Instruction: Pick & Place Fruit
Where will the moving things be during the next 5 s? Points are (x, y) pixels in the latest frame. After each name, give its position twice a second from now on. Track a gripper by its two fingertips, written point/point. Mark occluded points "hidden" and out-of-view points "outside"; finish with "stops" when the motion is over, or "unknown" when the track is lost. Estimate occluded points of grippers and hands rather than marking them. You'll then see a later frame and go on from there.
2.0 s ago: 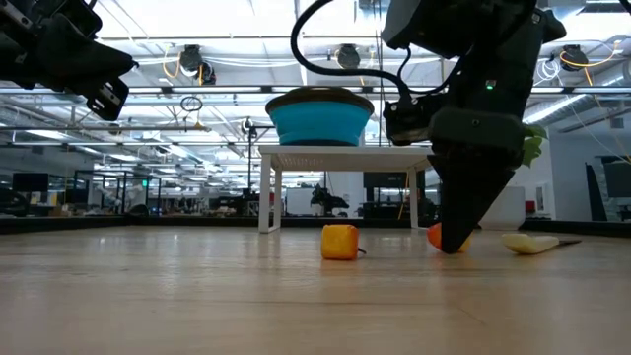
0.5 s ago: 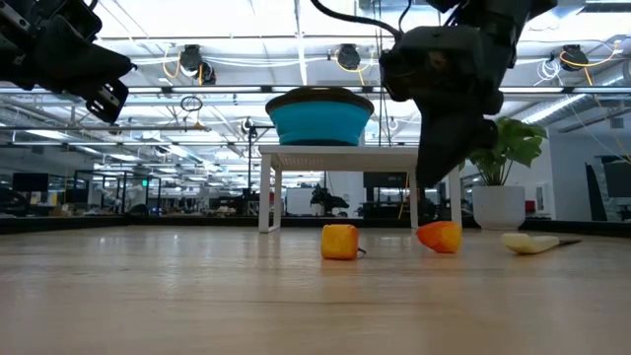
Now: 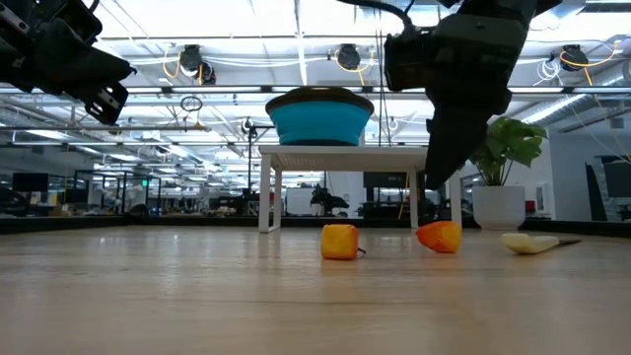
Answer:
red-orange fruit piece: (440, 237) (440, 237) (439, 237) (420, 203) (377, 118) hidden hidden hidden hidden (319, 29) (338, 69)
robot's left gripper: (129, 70)/(127, 68) (130, 71)/(128, 69) (130, 71)/(128, 68) (130, 71)/(128, 68) (131, 71)/(128, 69) (131, 71)/(129, 69) (134, 73)/(132, 71) (136, 82)/(134, 80) (138, 83)/(136, 81) (146, 94)/(144, 92) (142, 111)/(141, 110)
robot's right gripper: (424, 184)/(427, 196) (425, 224)/(424, 228) (434, 265)/(432, 260) (439, 266)/(437, 262) (369, 138)/(371, 148) outside/(306, 3) outside outside outside (309, 31)/(312, 37) (328, 75)/(332, 79)

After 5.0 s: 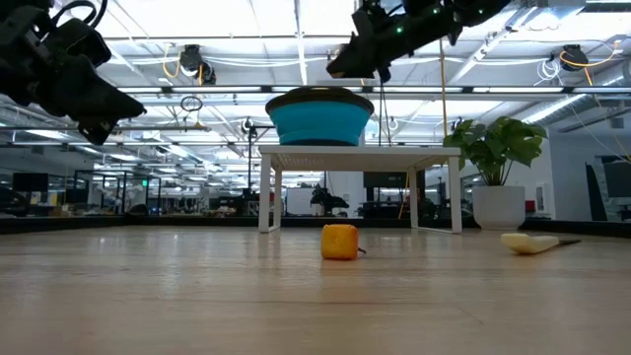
robot's left gripper: (142, 111)/(141, 110) (146, 113)/(145, 111) (148, 114)/(147, 112) (149, 114)/(148, 113) (149, 114)/(148, 113) (149, 114)/(148, 113) (149, 114)/(148, 113) (151, 107)/(150, 105) (164, 72)/(163, 70) (202, 41)/(201, 39) outside
robot's right gripper: (328, 75)/(332, 79) (336, 83)/(340, 87) (333, 101)/(336, 105) (336, 105)/(339, 108) (338, 108)/(342, 112) (340, 90)/(343, 94) (351, 41)/(351, 42) (391, 14)/(391, 14) (455, 21)/(455, 21) (500, 12)/(500, 12) (533, 10)/(533, 10)

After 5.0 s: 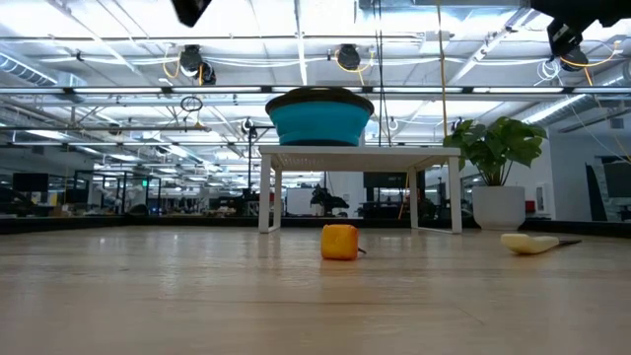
yellow-orange fruit chunk with stem: (339, 242) (339, 242) (339, 242) (339, 242) (339, 242) (339, 242) (339, 242) (333, 241) (326, 232) (334, 198) hidden
robot's left gripper: outside outside (373, 25)/(376, 20) (376, 68)/(383, 60) (335, 125)/(377, 91) (325, 198)/(385, 167) (311, 238)/(369, 223) (304, 252)/(359, 241) (315, 250)/(340, 246) (353, 179)/(369, 171) outside
robot's right gripper: (533, 10)/(533, 10) (549, 14)/(549, 14) (553, 24)/(553, 24) (531, 50)/(531, 50) (521, 67)/(521, 67) stops

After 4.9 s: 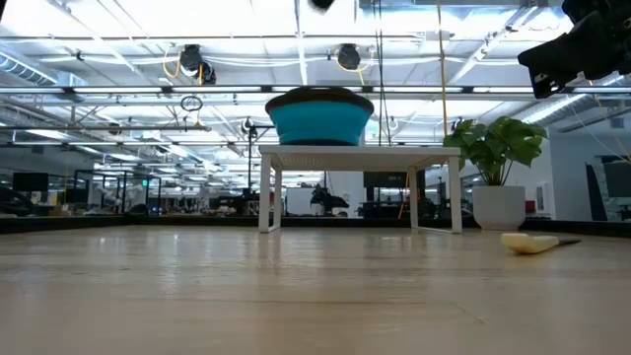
robot's left gripper: outside outside outside outside outside outside (382, 39)/(389, 33) (353, 87)/(358, 84) (340, 86)/(344, 85) (334, 97)/(338, 96) (330, 100)/(334, 99)

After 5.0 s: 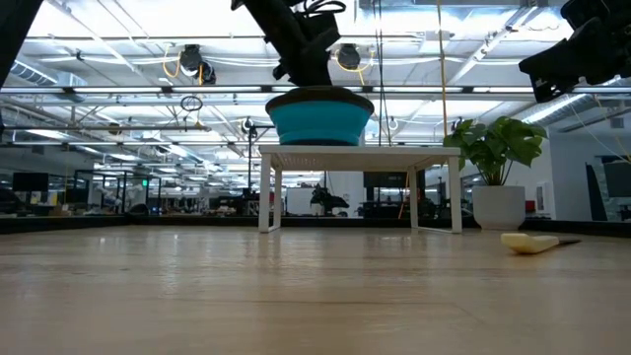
robot's left gripper: (330, 100)/(334, 99) (323, 104)/(329, 103) (313, 78)/(325, 72) (324, 40)/(329, 34) outside outside (325, 3)/(325, 3) (228, 22)/(228, 21) (165, 44)/(164, 43) (139, 60)/(139, 60) (138, 65)/(136, 64)
robot's right gripper: (523, 75)/(523, 75) (523, 75)/(523, 75) (519, 56)/(519, 56) (524, 42)/(524, 42) (531, 38)/(531, 38) (540, 31)/(540, 31) (521, 50)/(521, 50) (473, 82)/(473, 82) (446, 73)/(446, 73) (437, 75)/(437, 75) (463, 109)/(463, 109)

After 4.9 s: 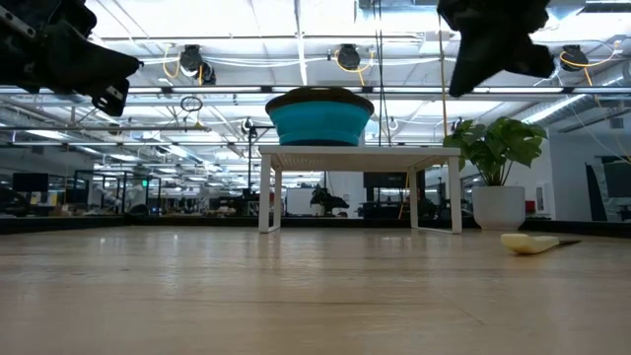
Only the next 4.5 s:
pale yellow pear slice: (531, 244) (531, 244) (531, 244) (531, 244) (531, 243) (530, 243) (529, 243) (532, 243) (542, 243) (552, 244)
robot's right gripper: (451, 101)/(451, 101) (533, 135)/(533, 135) (538, 155)/(538, 155) (523, 176)/(527, 177) (515, 175)/(547, 179) (514, 177)/(567, 181) (512, 209)/(562, 217) (516, 247)/(561, 257) (530, 253)/(564, 260) (545, 257)/(574, 263)

